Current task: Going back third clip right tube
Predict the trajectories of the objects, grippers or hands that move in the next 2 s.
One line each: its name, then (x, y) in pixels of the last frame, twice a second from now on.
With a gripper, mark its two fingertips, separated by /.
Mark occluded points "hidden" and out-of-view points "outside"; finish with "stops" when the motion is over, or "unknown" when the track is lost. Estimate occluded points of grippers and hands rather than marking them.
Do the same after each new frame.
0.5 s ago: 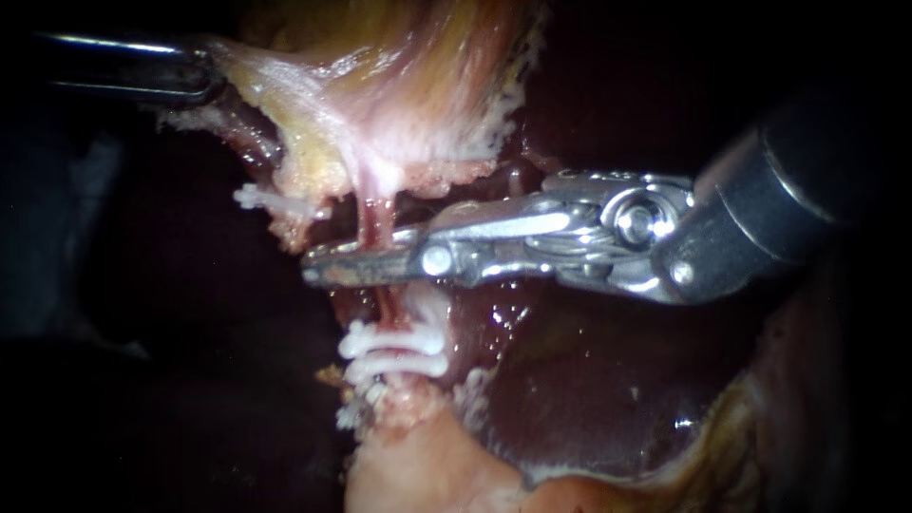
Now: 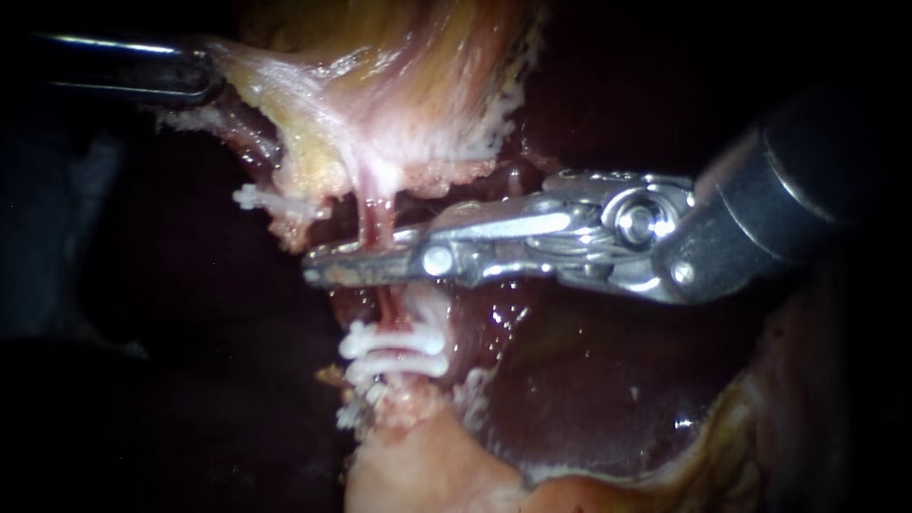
white surgical clip: (362, 258) (367, 237) (370, 225) (377, 227) (388, 229)
left gripper: (214, 54)/(218, 88) (216, 54)/(221, 87) (217, 55)/(221, 88) (226, 60)/(230, 94) (239, 66)/(244, 100)
right gripper: (312, 255)/(305, 275) (358, 218)/(333, 266) (416, 199)/(397, 278) (509, 232)/(507, 329) (540, 242)/(540, 342)

